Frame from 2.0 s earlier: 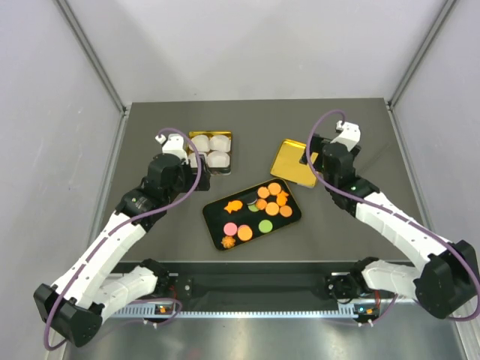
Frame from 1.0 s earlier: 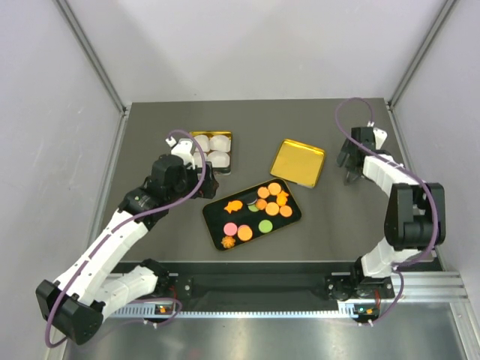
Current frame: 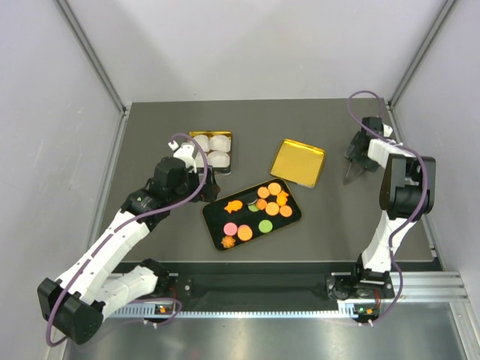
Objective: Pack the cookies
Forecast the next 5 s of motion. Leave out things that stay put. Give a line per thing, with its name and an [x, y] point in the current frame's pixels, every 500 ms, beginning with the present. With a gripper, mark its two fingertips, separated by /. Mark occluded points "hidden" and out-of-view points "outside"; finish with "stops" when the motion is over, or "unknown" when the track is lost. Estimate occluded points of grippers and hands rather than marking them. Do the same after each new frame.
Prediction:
metal tongs: [362, 157] [350, 151] [303, 143] [269, 172] [263, 203] [260, 208] [259, 210] [257, 209] [255, 209] [254, 209] [253, 205]
robot's left gripper: [194, 187]/[219, 189] [196, 187]/[220, 189] [194, 187]/[219, 188] [184, 183]/[210, 182] [182, 183]/[208, 182] [182, 183]/[208, 182] [183, 183]/[208, 182] [183, 183]/[209, 182] [183, 183]/[209, 182] [183, 183]/[209, 182] [172, 179]/[199, 175]
robot's right gripper: [351, 160]/[367, 169] [353, 149]/[363, 153] [299, 146]/[310, 147] [266, 181]/[274, 178] [262, 208]/[269, 202] [260, 214]/[268, 205] [259, 215]/[267, 206] [257, 214]/[265, 206] [255, 216]/[261, 208] [257, 215]/[260, 211] [256, 209]/[260, 205]

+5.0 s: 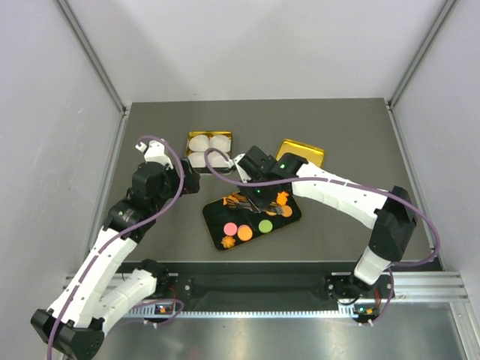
metal tongs: [253, 205] [236, 161] [218, 149] [215, 148] [215, 147] [216, 147] [232, 149] [266, 172] [279, 198] stops
orange fish-shaped cookie: [232, 200] [212, 148] [200, 138] [198, 139] [199, 140] stops
robot's right gripper: [256, 208]/[260, 204] [237, 162]/[242, 159] [219, 153]/[224, 150] [215, 153]/[220, 151] [216, 154]/[222, 151] [215, 155]/[223, 151] [233, 148]/[242, 144] [266, 185]/[274, 180] [279, 202]/[287, 198] stops

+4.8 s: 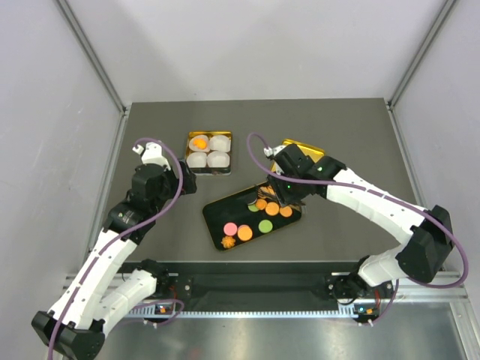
metal tongs: [281, 200] [281, 200] [281, 201] [274, 177] [241, 152] [232, 150] [233, 150] [252, 149] [266, 175] [273, 202] [273, 207]
round orange cookie: [263, 192] [263, 192] [263, 192] [256, 164] [224, 140] [217, 139] [219, 143] stops
robot's right gripper: [280, 202]/[289, 197] [279, 204]/[289, 199] [281, 204]/[288, 200] [280, 186]/[288, 182] [237, 149]/[244, 146] [232, 155]/[239, 152] [232, 154]/[241, 150] [244, 148]/[255, 144] [275, 191]/[285, 186] [271, 207]/[281, 201] [270, 213]/[280, 206]

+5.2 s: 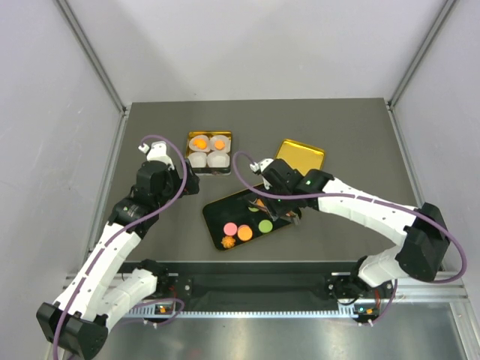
metal tongs: [272, 209] [272, 209] [257, 195] [231, 172] [216, 166] [214, 166] [214, 165] [251, 166] [280, 190] [283, 203] [282, 210]
black sandwich cookie: [251, 199] [251, 199] [237, 185] [212, 162] [198, 156] [197, 158] [199, 162] stops
robot's right gripper: [270, 213]/[280, 206] [270, 214]/[277, 208] [266, 204]/[272, 199] [234, 170]/[241, 166] [215, 170]/[221, 166] [212, 171]/[220, 167] [213, 171]/[222, 165] [246, 161]/[256, 156] [279, 198]/[290, 192] [280, 209]/[290, 203] [280, 215]/[290, 209]

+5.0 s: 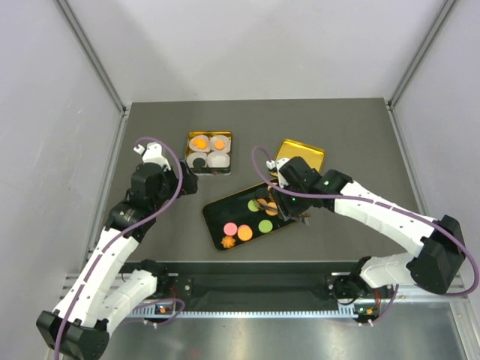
metal tongs: [282, 210] [282, 212] [276, 200] [269, 188] [238, 161] [232, 161] [230, 161] [230, 161] [306, 129] [341, 144] [343, 159]
orange swirl cookie: [261, 204] [261, 204] [255, 192] [249, 178] [221, 149] [215, 152] [214, 154] [214, 161] stops
robot's right gripper: [280, 214]/[290, 209] [280, 217]/[289, 211] [281, 215]/[288, 211] [274, 199]/[280, 195] [238, 166]/[244, 162] [231, 166]/[237, 163] [230, 166]/[238, 162] [230, 166]/[239, 161] [296, 135]/[306, 135] [334, 153]/[344, 156] [335, 160]/[353, 167]

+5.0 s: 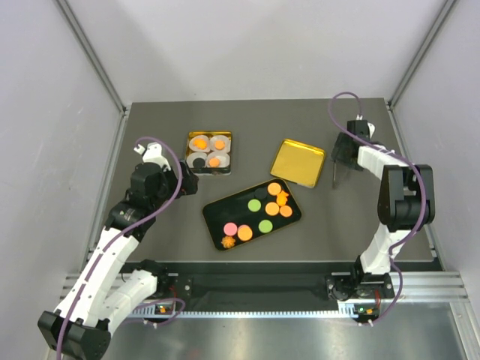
square gold tin lid: [298, 163] [298, 163] [298, 163] [297, 162] [289, 158] [272, 145] [245, 150] [232, 148] [229, 152] [229, 156] [228, 155]
robot's left gripper: [171, 182]/[197, 177] [171, 182]/[197, 177] [171, 182]/[197, 177] [173, 183]/[198, 178] [199, 179]/[219, 172] [217, 167]/[235, 159] [219, 155]/[234, 149] [222, 153]/[224, 152] [214, 151]/[216, 150] stops
robot's right gripper: [336, 160]/[353, 167] [333, 156]/[350, 162] [315, 164]/[325, 166] [316, 170]/[320, 171] [314, 163]/[314, 163] [300, 148]/[300, 148] [269, 153]/[269, 153] [257, 156]/[273, 154] [230, 190]/[245, 167] [229, 186]/[237, 166] [228, 170]/[229, 167]

